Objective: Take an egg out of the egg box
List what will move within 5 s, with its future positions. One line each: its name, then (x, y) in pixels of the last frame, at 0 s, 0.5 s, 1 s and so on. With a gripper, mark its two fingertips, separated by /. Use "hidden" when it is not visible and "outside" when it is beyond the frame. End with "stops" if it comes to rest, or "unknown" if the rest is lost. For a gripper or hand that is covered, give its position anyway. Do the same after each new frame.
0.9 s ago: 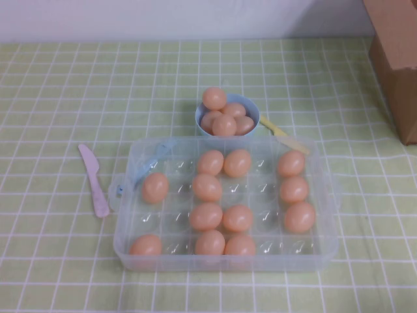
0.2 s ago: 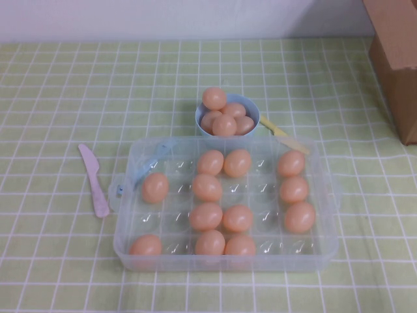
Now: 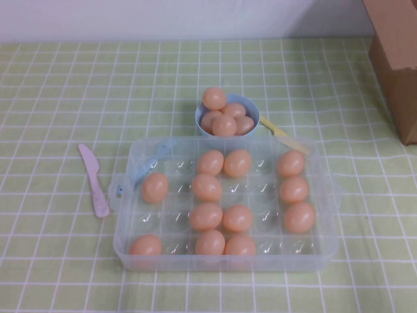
robot's right gripper: outside outside outside outside (381, 207)/(381, 207) (279, 196)/(298, 176) (285, 218)/(305, 197) (286, 227)/(304, 208) (284, 220)/(302, 204) (267, 149)/(288, 132) (230, 108)/(250, 93)

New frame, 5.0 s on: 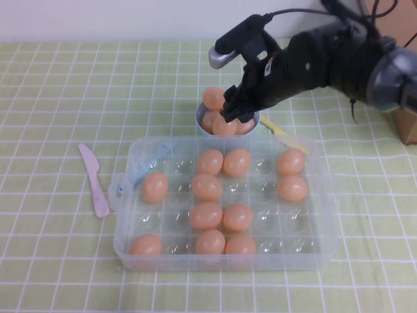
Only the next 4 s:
robot's right gripper: (230, 108)/(250, 93) (228, 108)/(248, 94) (225, 94)/(250, 80) (292, 44)/(292, 44) (400, 123)/(400, 123) outside outside outside outside

